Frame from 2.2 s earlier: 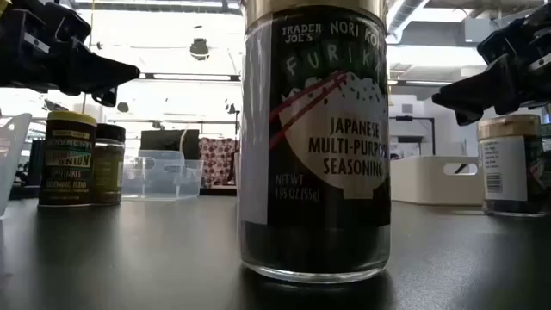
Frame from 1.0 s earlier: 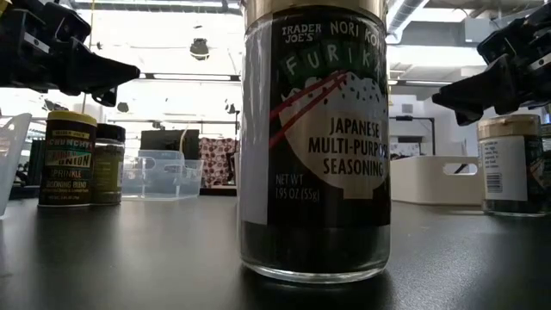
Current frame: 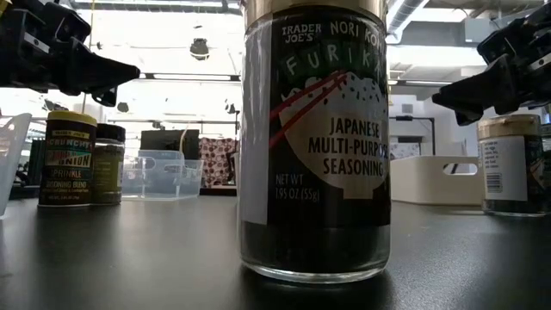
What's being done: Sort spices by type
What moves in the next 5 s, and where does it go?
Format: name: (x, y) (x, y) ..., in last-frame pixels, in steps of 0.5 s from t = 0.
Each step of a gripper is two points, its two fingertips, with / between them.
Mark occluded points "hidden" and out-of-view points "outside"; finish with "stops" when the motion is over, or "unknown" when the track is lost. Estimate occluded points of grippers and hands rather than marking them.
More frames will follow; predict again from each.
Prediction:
robot's right gripper: (441, 98)/(433, 104) (441, 98)/(433, 104) (441, 98)/(433, 104) (440, 95)/(432, 102) (439, 59)/(431, 67) (482, 7)/(472, 18) (491, 19)/(475, 29) (492, 20)/(455, 37) (501, 22)/(460, 41) (503, 21)/(462, 44) (504, 66)/(456, 80)

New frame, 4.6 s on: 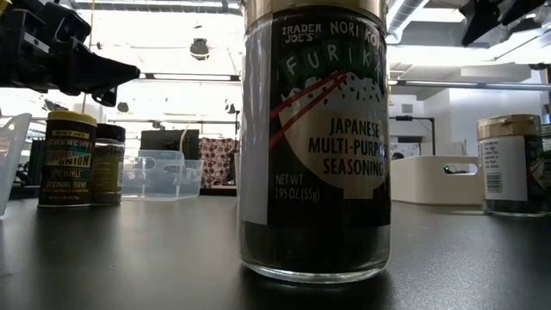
gold-lidded seasoning jar with barcode label: (512, 164) (512, 164) (514, 164) (505, 173) (482, 187) stops
robot's right gripper: (502, 26)/(462, 48) (507, 76)/(457, 89) (523, 112)/(463, 122) (541, 125)/(473, 138) (524, 105)/(462, 121) (522, 104)/(460, 120) (517, 103)/(464, 121) (524, 109)/(500, 127) (503, 119)/(522, 129) (513, 124)/outside (529, 126)/outside

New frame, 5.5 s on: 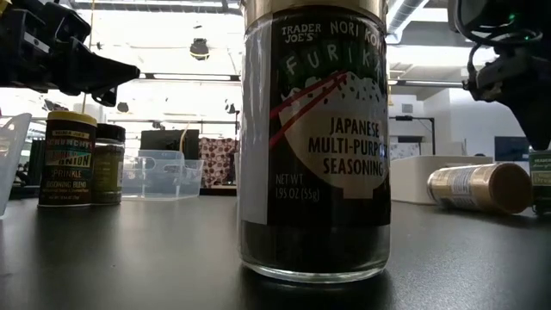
green-labelled spice jar with silver lid: (548, 170) (548, 170) (548, 170) (538, 132) (515, 86) (472, 103) (433, 122) (416, 144) (408, 160) (407, 164) (405, 170)
robot's right gripper: (546, 151)/outside outside outside outside (519, 59)/(539, 67) (453, 80)/(464, 87) (431, 119)/(432, 124) (422, 139)/(413, 141) (420, 158)/(411, 159) (415, 160)/(406, 161) (416, 166)/(407, 167)

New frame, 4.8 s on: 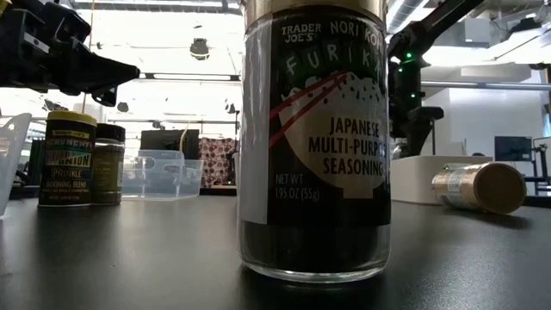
robot's right gripper: (412, 160)/(404, 162) (417, 167)/(408, 169) (412, 166)/(403, 167) (412, 166)/(403, 167) (413, 166)/(404, 167) (413, 166)/(404, 167) (414, 166)/(403, 167) (414, 163)/(403, 164) (408, 154)/(398, 153) (405, 126)/(400, 127) (388, 90)/(393, 101)

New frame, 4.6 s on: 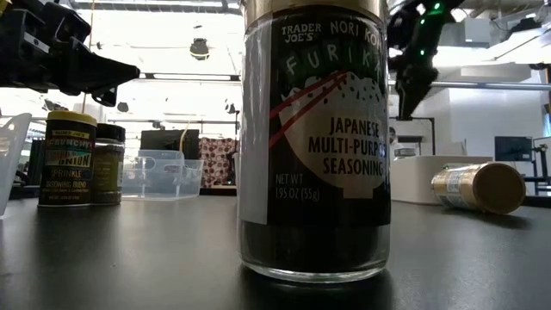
robot's left gripper: (137, 86)/(137, 86) (137, 86)/(137, 86) (137, 86)/(137, 86) (137, 86)/(137, 86) (141, 81)/(141, 81) (161, 60)/(161, 60) (192, 37)/(192, 37) (191, 62)/(191, 62) (195, 109)/(202, 104) (183, 76)/(194, 73) (118, 47)/(135, 44)
robot's right gripper: (402, 121)/(400, 121) (388, 86)/(393, 99) (381, 88)/(390, 101) (397, 114)/(404, 125) (382, 94)/(388, 105) (394, 58)/(395, 72) (417, 58)/(412, 71) (407, 53)/(402, 66) stops

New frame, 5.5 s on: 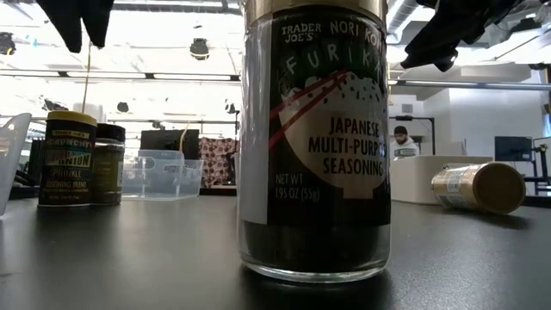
onion seasoning canister with yellow lid: (68, 159) (68, 159) (68, 159) (68, 159) (68, 159) (67, 159) (68, 159) (69, 159) (63, 139) (66, 82) (84, 42)
robot's left gripper: (81, 48)/(100, 45) (83, 49)/(102, 47) (81, 49)/(101, 47) (75, 49)/(99, 44) (68, 82)/(84, 80) (62, 108)/(76, 111) (57, 124)/(67, 126) (58, 124)/(67, 126) (52, 116)/(62, 116) (31, 49)/(46, 38) (98, 32)/(112, 19)

